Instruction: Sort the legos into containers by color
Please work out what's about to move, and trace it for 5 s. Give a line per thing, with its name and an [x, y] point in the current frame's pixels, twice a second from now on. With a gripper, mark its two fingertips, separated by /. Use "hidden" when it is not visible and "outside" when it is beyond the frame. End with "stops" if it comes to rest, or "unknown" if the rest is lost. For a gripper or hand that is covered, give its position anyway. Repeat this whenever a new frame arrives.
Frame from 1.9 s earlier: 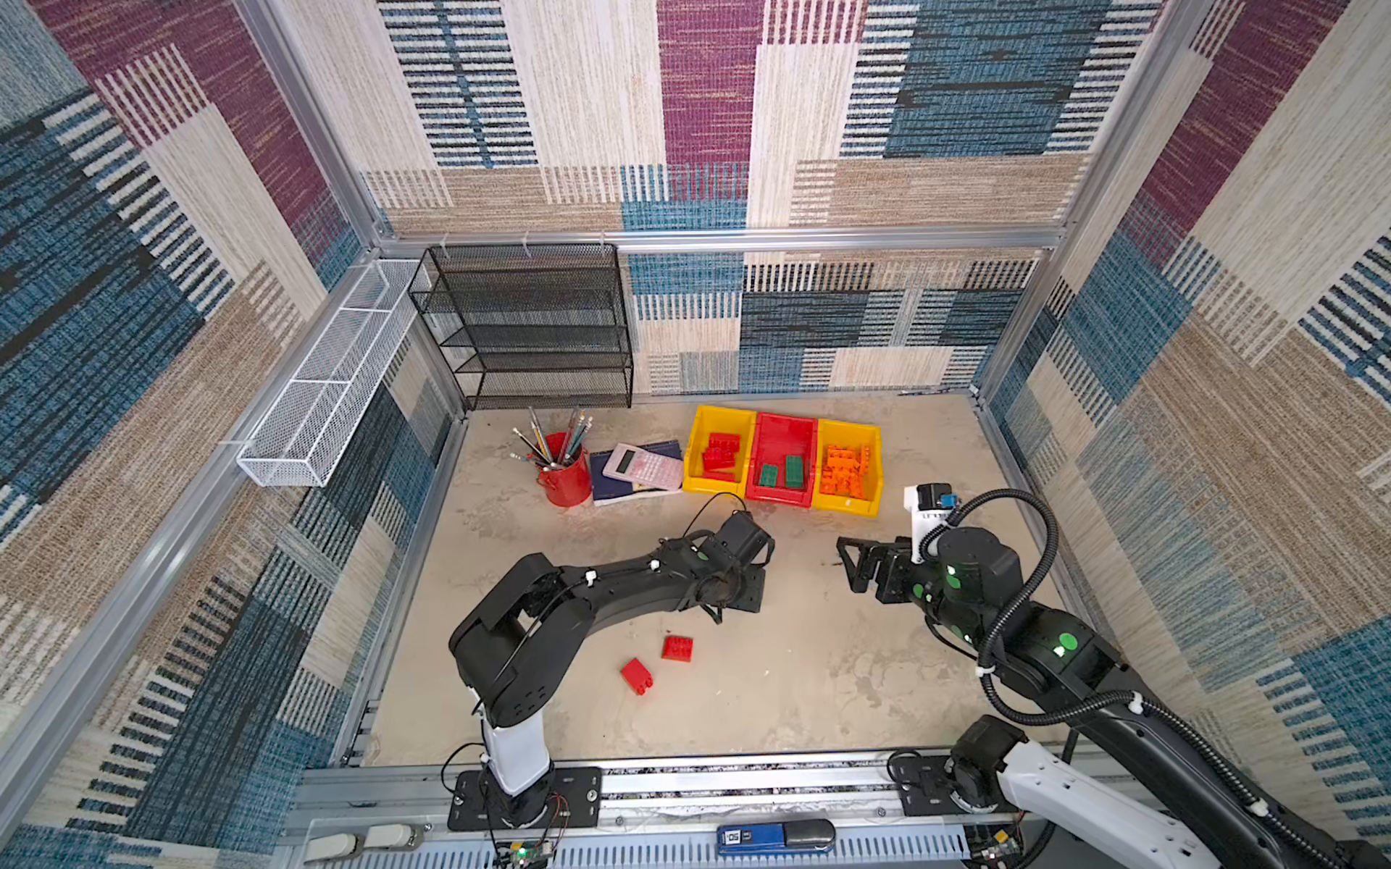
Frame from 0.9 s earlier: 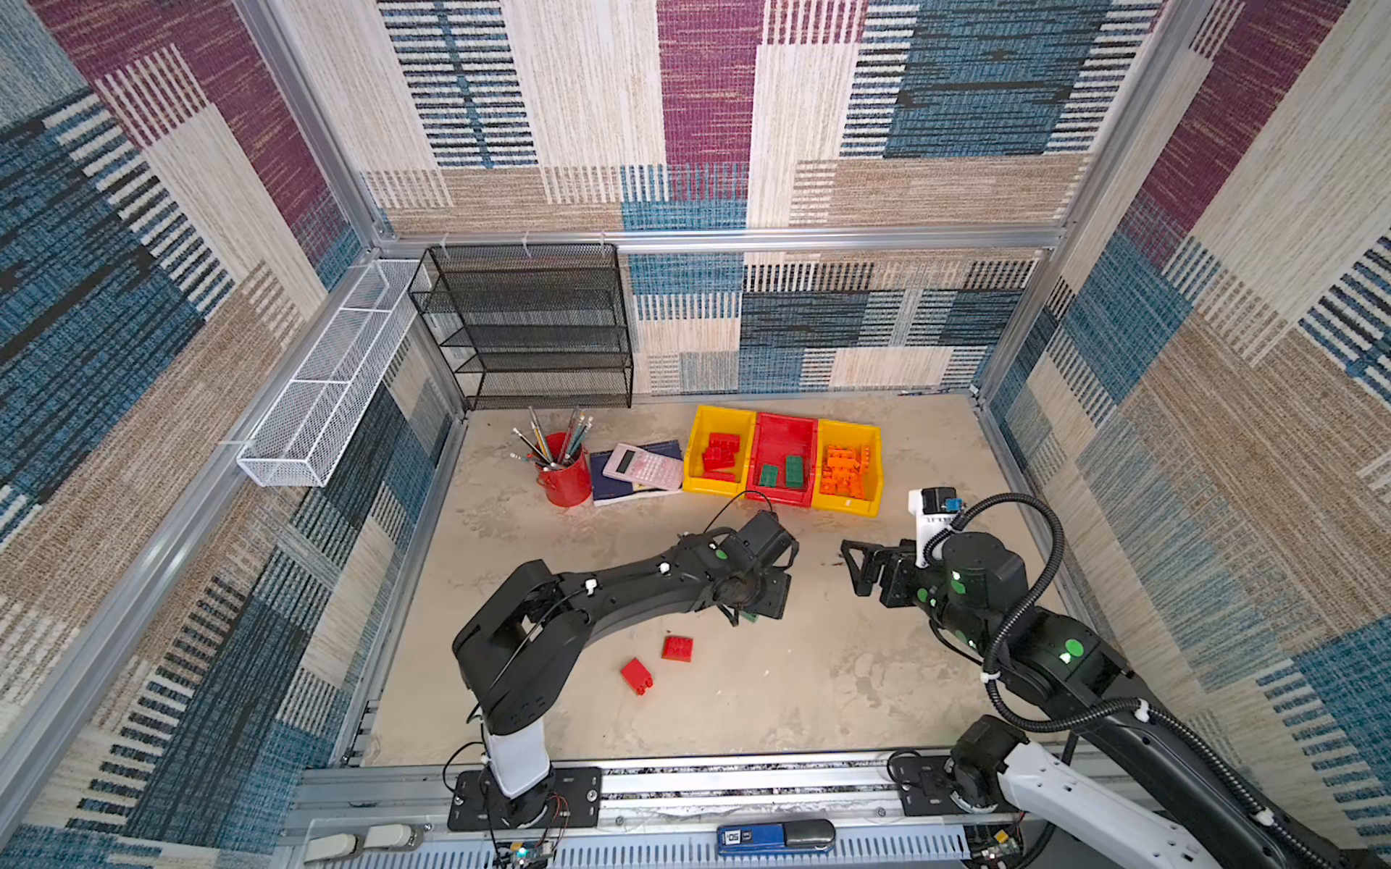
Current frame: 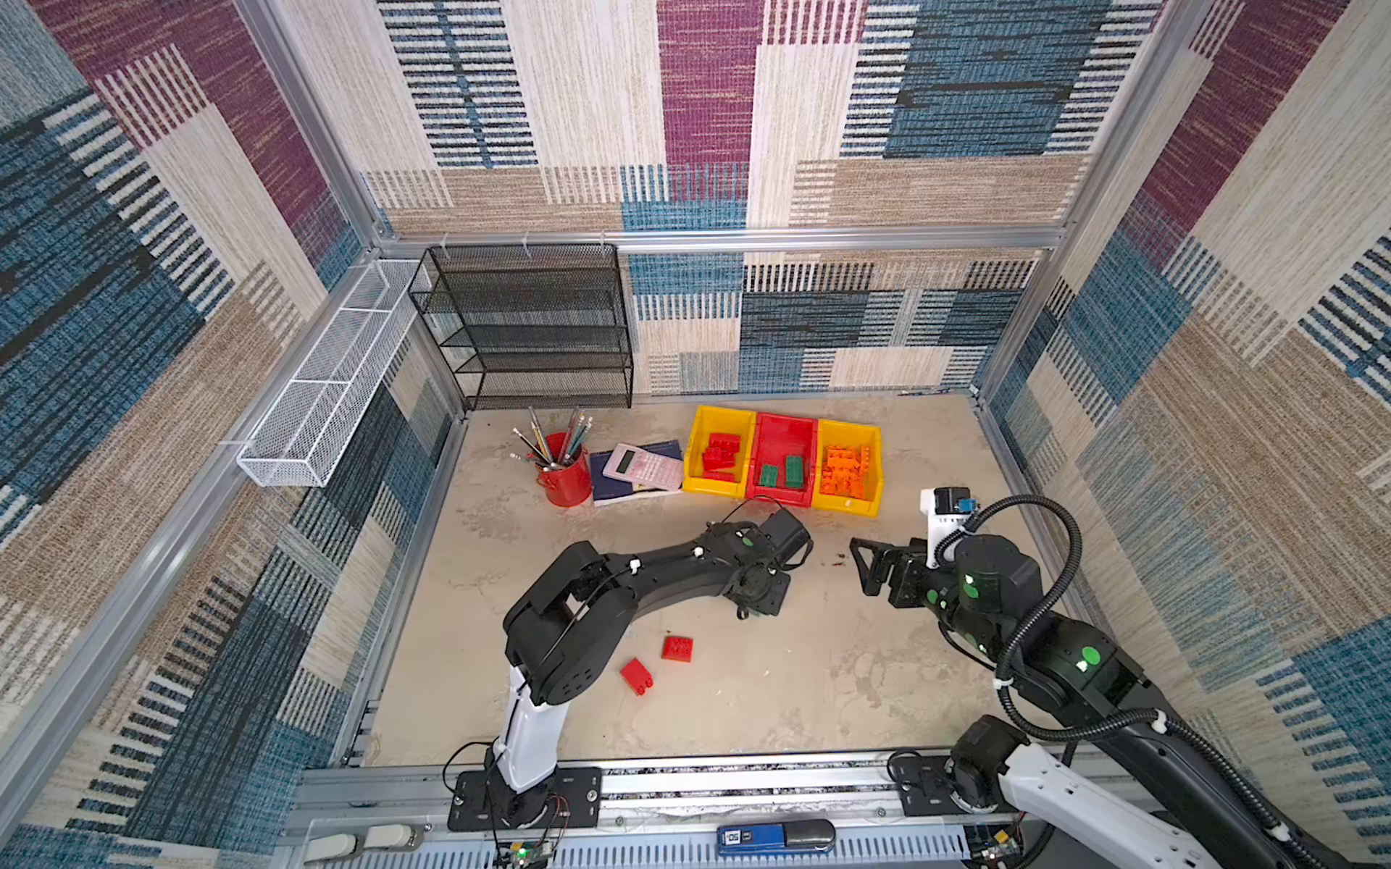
left gripper: [745, 606]/[769, 613] [757, 556]/[781, 563] [769, 506]/[793, 512] [758, 497]/[783, 503] [721, 555]/[749, 561] [708, 592]/[736, 597] [714, 583]/[740, 587] [723, 566]/[747, 570] [752, 496]/[776, 500] [764, 470]/[791, 476] [720, 503]/[733, 529]
right gripper: [852, 541]/[867, 593] [849, 539]/[862, 591] [845, 538]/[857, 588] [840, 535]/[852, 585] [832, 538]/[849, 587] [831, 547]/[849, 597] [835, 546]/[853, 598] [837, 543]/[854, 594] [837, 536]/[852, 588] [835, 531]/[847, 581] [781, 569]/[803, 610]

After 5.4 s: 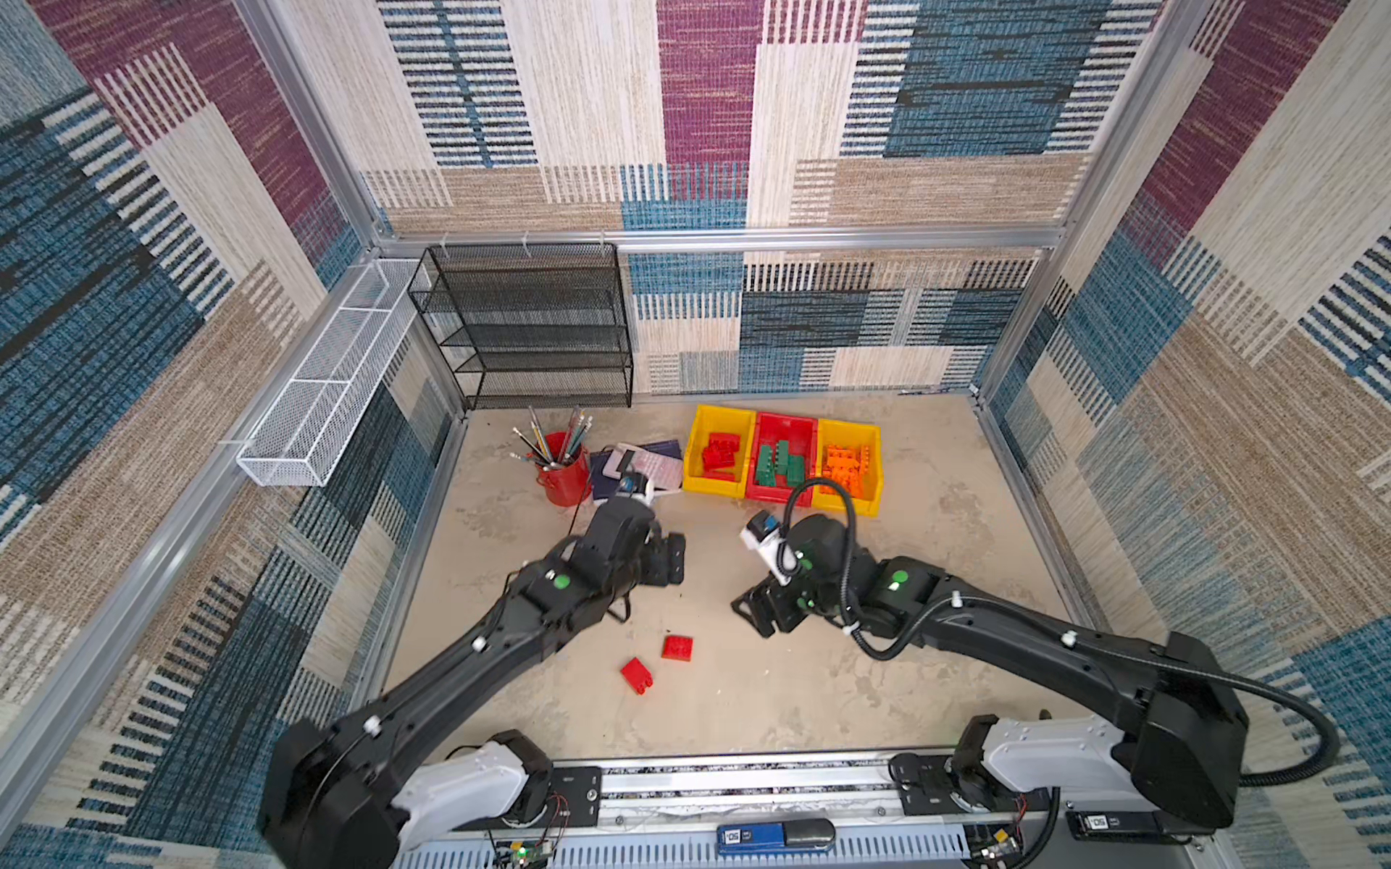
square red lego brick: [678, 647] [678, 647] [678, 647] [677, 646] [678, 634] [690, 564] [703, 493] [709, 460] stops
left gripper: [678, 537]/[678, 580] [618, 603]/[619, 651] [596, 628]/[601, 674] [593, 637]/[598, 680] [595, 635]/[600, 678] [608, 621]/[614, 665] [620, 608]/[628, 651] [633, 615]/[641, 654] [643, 642]/[652, 672] [646, 663]/[658, 681] [638, 672]/[658, 679]
right gripper: [733, 604]/[765, 637] [695, 658]/[728, 679] [676, 663]/[702, 660] [673, 660]/[690, 639] [675, 644]/[690, 626] [687, 566]/[700, 563] [699, 488]/[710, 501] [714, 464]/[729, 489] [745, 498]/[762, 534] [764, 520]/[784, 563] [769, 520]/[791, 566]

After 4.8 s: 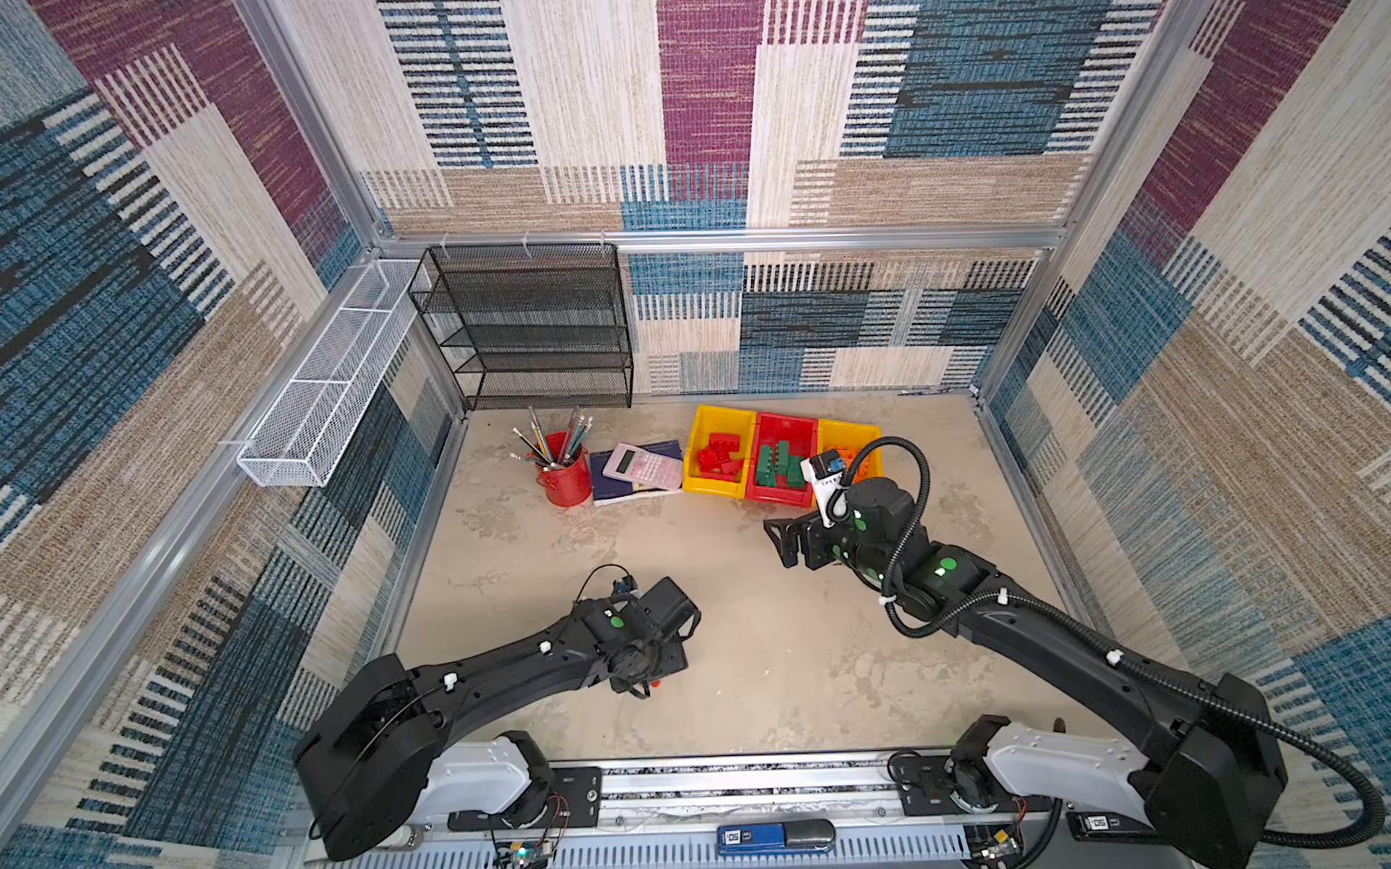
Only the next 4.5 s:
oblong red lego brick: [643, 676] [646, 676] hidden hidden hidden hidden [730, 454] stops
left gripper: [639, 671]/[658, 680] [637, 673]/[658, 678] [667, 599]/[691, 602] [704, 482]/[728, 486] [721, 460]/[749, 466] [672, 483]/[689, 504] [597, 522]/[600, 564] [569, 533]/[574, 576] [573, 516]/[580, 557] [578, 515]/[582, 558]
right gripper: [765, 521]/[787, 567] [776, 517]/[798, 565] [788, 526]/[810, 574] [799, 531]/[819, 580] [808, 529]/[826, 578] [824, 523]/[834, 571] [842, 516]/[842, 562] [887, 508]/[879, 555] [895, 506]/[888, 552] [893, 502]/[889, 550]

